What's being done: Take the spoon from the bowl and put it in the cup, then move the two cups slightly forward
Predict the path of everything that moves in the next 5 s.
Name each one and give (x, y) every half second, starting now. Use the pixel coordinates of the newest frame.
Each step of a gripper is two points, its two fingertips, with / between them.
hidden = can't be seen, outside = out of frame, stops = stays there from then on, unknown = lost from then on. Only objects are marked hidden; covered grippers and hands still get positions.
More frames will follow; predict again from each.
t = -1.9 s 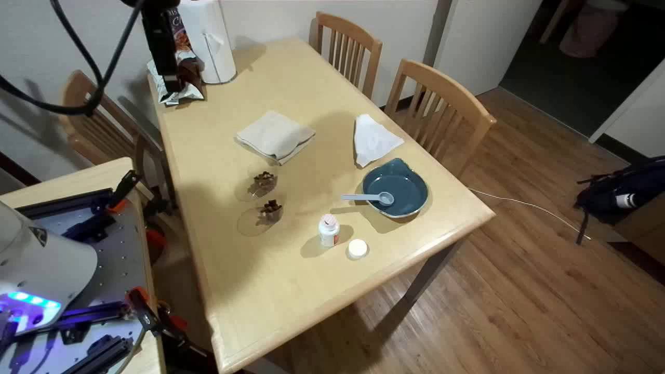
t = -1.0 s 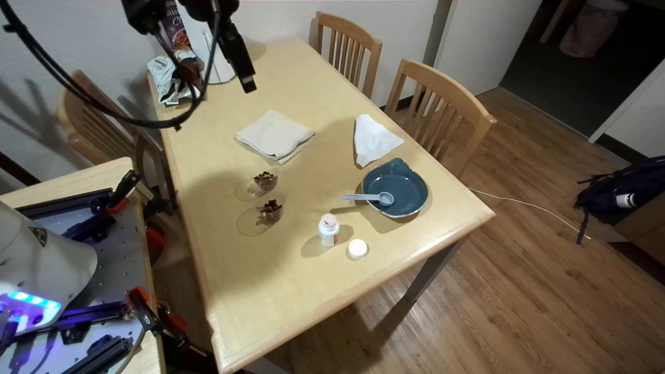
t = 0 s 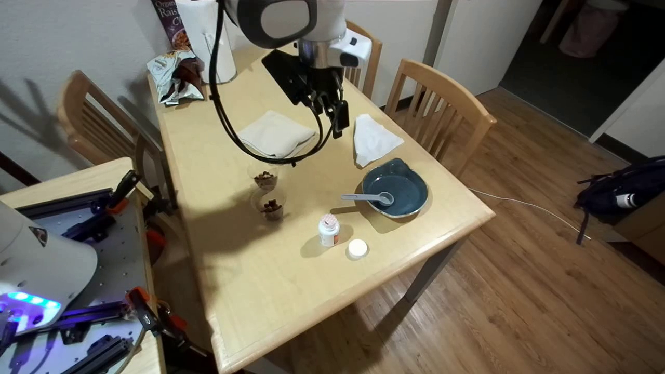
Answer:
gripper: (336, 137)/(319, 115) (346, 143)/(334, 121) (345, 212)/(341, 186) (345, 214)/(341, 189) (348, 211)/(341, 186) (347, 208)/(337, 185) (347, 211)/(336, 187) (344, 215)/(334, 191) (344, 217)/(334, 192) (347, 213)/(332, 192) (346, 196)/(334, 184)

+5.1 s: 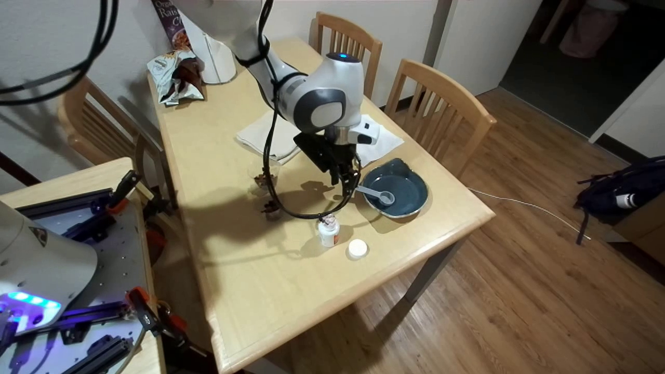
gripper: (346, 196)/(335, 185) (347, 202)/(338, 193) (351, 206)/(336, 188) (344, 200)/(329, 182) (335, 196)/(318, 179) (344, 188)/(325, 171) (350, 182)/(333, 166) (348, 185)/(332, 168) (348, 185)/(332, 168) (356, 181)/(343, 163) (358, 185)/(356, 164)

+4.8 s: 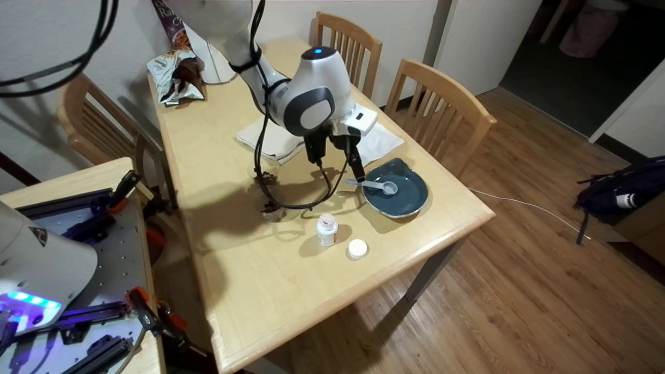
gray measuring spoon: (374, 185) (374, 185) (374, 185) (375, 180) (374, 176) (368, 176) (361, 178) (366, 180) (381, 177) (386, 175) (378, 181)
gripper: (360, 181)/(353, 161) (353, 192)/(355, 171) (354, 192)/(356, 175) (355, 186)/(355, 181) (356, 183)/(356, 181) (355, 181)/(355, 180) (346, 181)/(346, 180) (352, 183)/(352, 182) (373, 183)/(372, 183) (375, 182)/(374, 181) (373, 189)/(372, 189)

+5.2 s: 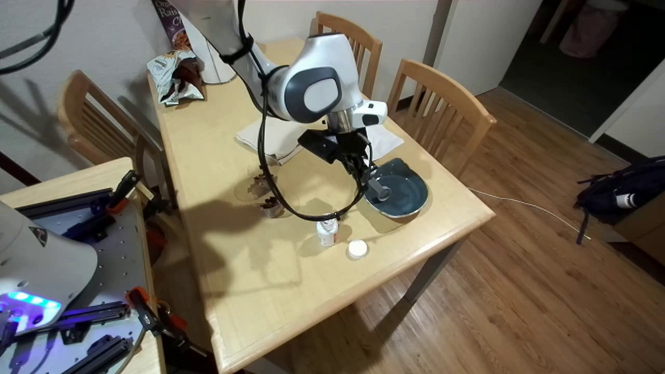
gray measuring spoon: (374, 184) (355, 177) (335, 171) (327, 168) (303, 185) (283, 185) (266, 177) (259, 180) (260, 184) (262, 185) (266, 186)
gripper: (365, 191)/(363, 190) (339, 180)/(338, 180) (320, 171)/(319, 171) (318, 171)/(317, 171) (294, 187)/(292, 187) (276, 181)/(275, 180) (254, 168)/(253, 167) (249, 177)/(247, 176) (251, 182)/(250, 181) (254, 184)/(253, 183) (262, 186)/(257, 183)

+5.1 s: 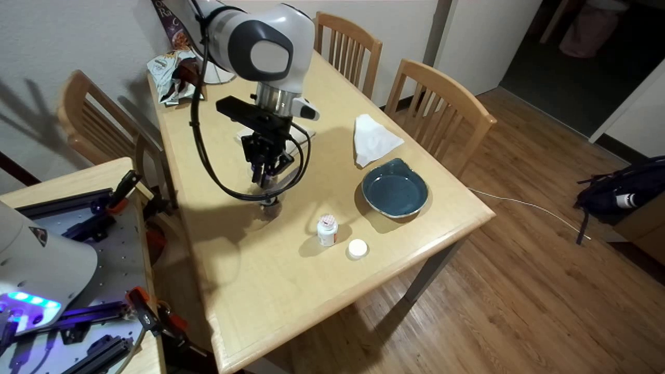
gray measuring spoon: (267, 186) (280, 184) (281, 188) (281, 188) (282, 190) (291, 198) (295, 192) (307, 178) (323, 160) (334, 147) (338, 143)
clear plastic cup with snacks: (269, 207) (269, 207) (269, 207) (269, 207) (270, 207) (280, 209) (285, 203) (296, 190) (311, 173) (322, 161) (327, 157)
gripper: (264, 187)/(257, 183) (277, 190)/(258, 178) (290, 203)/(267, 185) (295, 209)/(274, 191) (296, 217)/(281, 201) (290, 216)/(284, 210) (289, 209)/(289, 209) (305, 189)/(304, 188) (320, 173)/(319, 172) (333, 158)/(332, 157) (337, 156)/(336, 155)

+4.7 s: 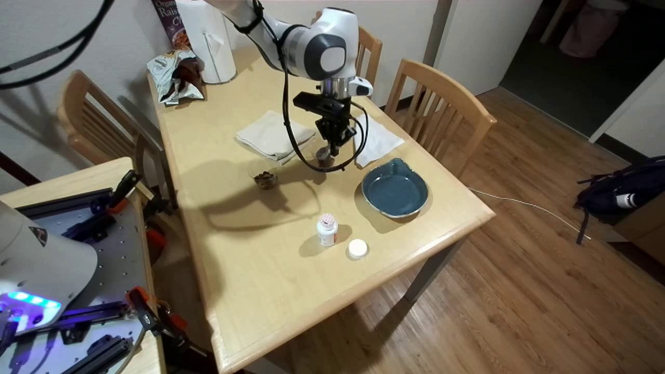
gray measuring spoon: (337, 143) (339, 143) (336, 147) (333, 150) (332, 155) stops
clear plastic cup with snacks: (325, 158) (327, 157) (325, 161) (322, 164) (322, 171) (322, 178) stops
gripper: (335, 156)/(334, 155) (337, 156)/(336, 155) (336, 157)/(335, 156) (333, 163)/(326, 159) (340, 177)/(324, 167) (351, 189)/(332, 173) (334, 181)/(314, 163) (323, 200)/(303, 179) (319, 204)/(296, 186) (335, 188)/(308, 176) (309, 155)/(283, 143)

